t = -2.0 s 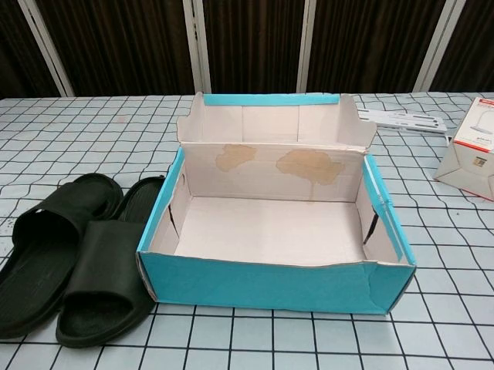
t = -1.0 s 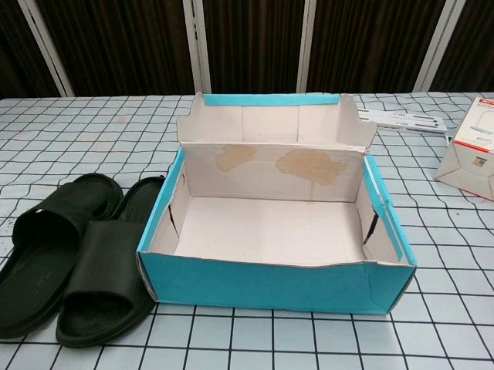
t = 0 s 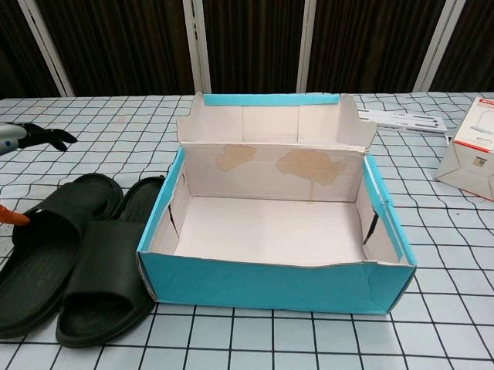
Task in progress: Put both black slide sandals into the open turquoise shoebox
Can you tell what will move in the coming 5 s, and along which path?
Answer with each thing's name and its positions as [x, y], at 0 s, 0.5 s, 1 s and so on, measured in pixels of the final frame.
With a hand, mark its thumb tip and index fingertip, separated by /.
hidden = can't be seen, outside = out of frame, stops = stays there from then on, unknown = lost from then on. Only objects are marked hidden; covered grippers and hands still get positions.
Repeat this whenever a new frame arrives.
black slide sandal: [48, 253] [48, 253] [48, 253] [48, 253] [47, 255] [41, 254] [8, 171] [67, 77] [183, 63] [239, 114] [261, 137]
five-fingered robot hand: [29, 221]/[76, 141] [47, 231]/[94, 154] [55, 237]/[100, 167] [57, 235]/[97, 178] [58, 233]/[94, 186] [56, 222]/[88, 184] [11, 140]/[40, 104] [69, 44]/[140, 28] [222, 35]/[331, 37] [297, 100]/[402, 107] [308, 133]/[410, 148]

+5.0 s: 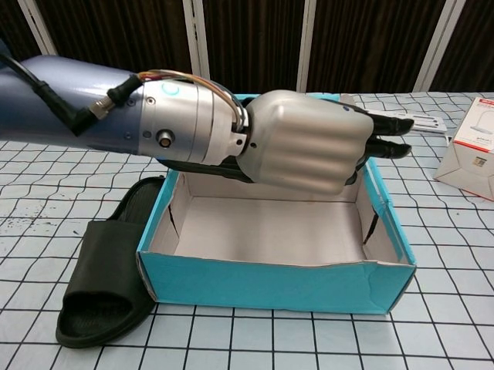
black slide sandal: [262, 139] [275, 148] [288, 156] [282, 166] [274, 171] [266, 176] [265, 178] [265, 179] [266, 178] [261, 177] [258, 179]
turquoise shoebox: [276, 212] [276, 212] [282, 210] [283, 212] [281, 210] [278, 207] [278, 206] [276, 204] [277, 204] [268, 205] [262, 206]
five-fingered robot hand: [309, 135]/[411, 150] [319, 149]/[418, 165] [327, 157]/[426, 172] [318, 168]/[414, 188] [306, 173]/[399, 193] [296, 178]/[385, 196] [295, 181]/[382, 198] [289, 184]/[383, 189] [279, 177]/[379, 166] [250, 164]/[347, 149] [235, 162]/[334, 148]

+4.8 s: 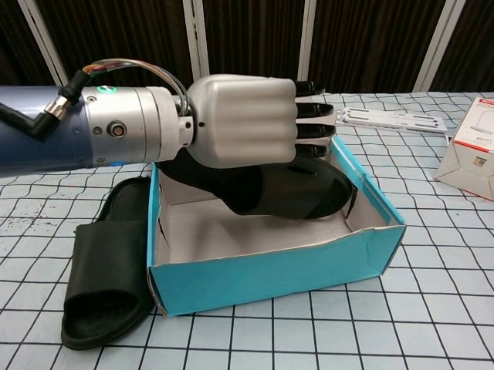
black slide sandal: [257, 177] [259, 181] [236, 178] [236, 178] [236, 178] [236, 178] [236, 178] [236, 178] [250, 179] [260, 179] [260, 180]
black slide sandal: [113, 265] [113, 265] [113, 265] [113, 265] [113, 265] [113, 265] [113, 265] [114, 266] [111, 262] [69, 214] [82, 99]
turquoise shoebox: [262, 206] [262, 206] [262, 206] [262, 206] [262, 206] [262, 206] [262, 206] [262, 206] [276, 206] [287, 206] [288, 206]
five-fingered robot hand: [235, 158]/[327, 150] [235, 166]/[343, 145] [234, 156]/[335, 118] [280, 161]/[363, 102] [153, 198]/[229, 120] [46, 238]/[113, 146] [60, 280]/[121, 192] [81, 301]/[139, 212] [74, 297]/[140, 223] [26, 255]/[92, 191] [21, 140]/[121, 79]

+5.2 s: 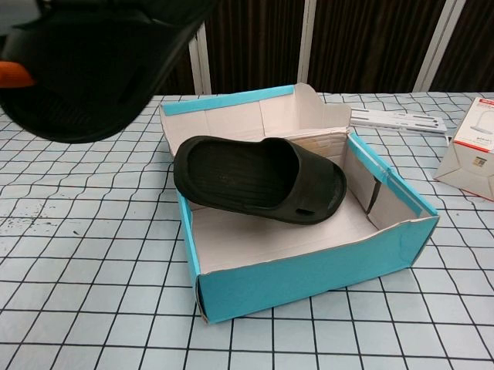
black slide sandal: [260, 180] [260, 180] [260, 180] [260, 180] [260, 180] [252, 180] [240, 178] stops
black slide sandal: [108, 42] [258, 112] [317, 163] [312, 200] [305, 214] [296, 223] [279, 222] [268, 208] stops
turquoise shoebox: [288, 206] [288, 206] [288, 206] [288, 206] [288, 208] [284, 210] [270, 210] stops
five-fingered robot hand: [35, 79]/[158, 19] [184, 152]/[305, 125] [249, 206]/[355, 193] [253, 247]/[344, 238] [245, 263]/[326, 261] [232, 269]/[306, 273] [219, 269]/[297, 262] [213, 265]/[316, 230] [213, 259]/[321, 210] [207, 195]/[334, 140] [269, 180]/[341, 85]

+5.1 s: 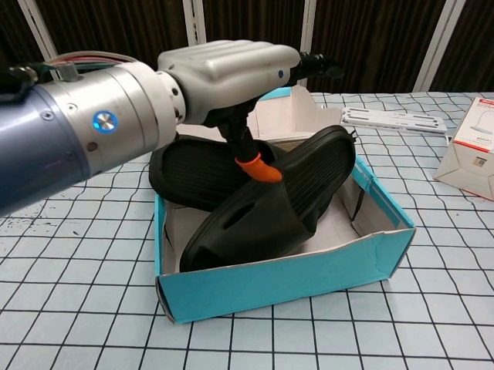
black slide sandal: [268, 208] [268, 207] [263, 205] [260, 212] [265, 222] [254, 226] [264, 227] [264, 227] [264, 227] [264, 226] [268, 228]
five-fingered robot hand: [281, 177]/[343, 74] [292, 178]/[325, 120] [261, 166]/[306, 138] [251, 184]/[302, 151] [255, 200]/[304, 167] [240, 198]/[286, 171] [283, 210]/[293, 123] [250, 213]/[263, 126] [229, 217]/[241, 130] [209, 214]/[220, 129] [203, 224]/[215, 146]

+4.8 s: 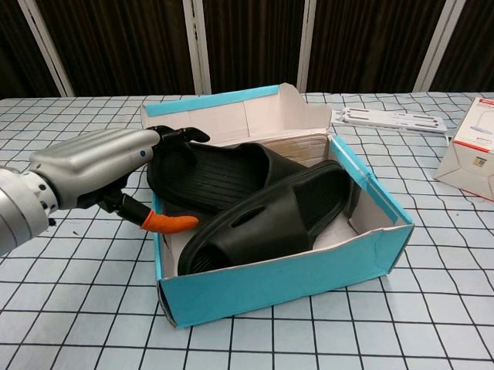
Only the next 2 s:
black slide sandal: [237, 182] [249, 196] [247, 205] stops
black slide sandal: [264, 226] [275, 230] [272, 233] stops
five-fingered robot hand: [198, 221]/[209, 139] [211, 228]/[224, 156] [206, 237]/[221, 169] [200, 191]/[220, 101] [40, 165]/[70, 63]

